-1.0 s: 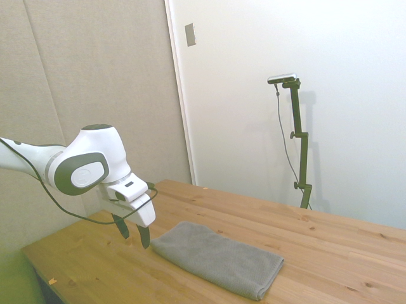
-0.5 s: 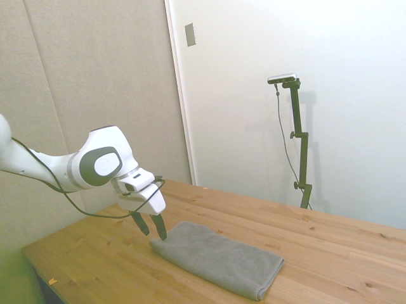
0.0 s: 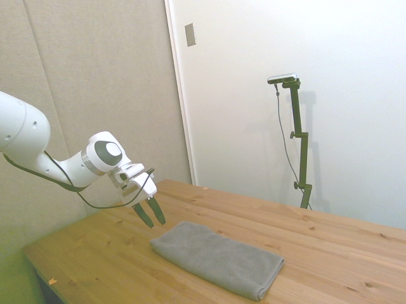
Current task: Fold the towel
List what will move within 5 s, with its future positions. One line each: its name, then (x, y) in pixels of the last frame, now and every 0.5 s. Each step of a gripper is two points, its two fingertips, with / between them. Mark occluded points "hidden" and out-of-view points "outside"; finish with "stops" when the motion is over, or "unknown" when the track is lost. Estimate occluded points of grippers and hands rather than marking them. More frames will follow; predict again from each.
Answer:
gripper: (166, 222)/(154, 224) (164, 218)/(155, 226) (170, 221)/(162, 228) (179, 223)/(171, 230) (189, 226)/(180, 232) (191, 229)/(181, 232) (190, 229)/(181, 231) (187, 231)/(180, 232) (183, 230)/(182, 230) (194, 219)/(194, 219) (190, 216)/(190, 216)

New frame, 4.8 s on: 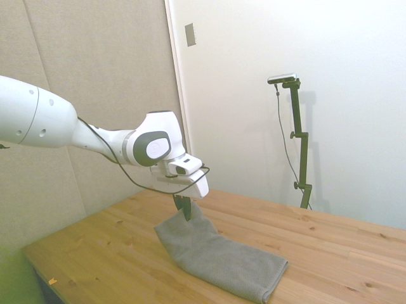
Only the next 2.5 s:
gray towel: (221, 254) (224, 253) (230, 253) (246, 262) (252, 267) (257, 270)
gripper: (191, 219)/(191, 219) (202, 213)/(202, 213) (219, 211)/(219, 211) (252, 233)/(252, 233) (267, 245)/(267, 245) (271, 247)/(266, 244)

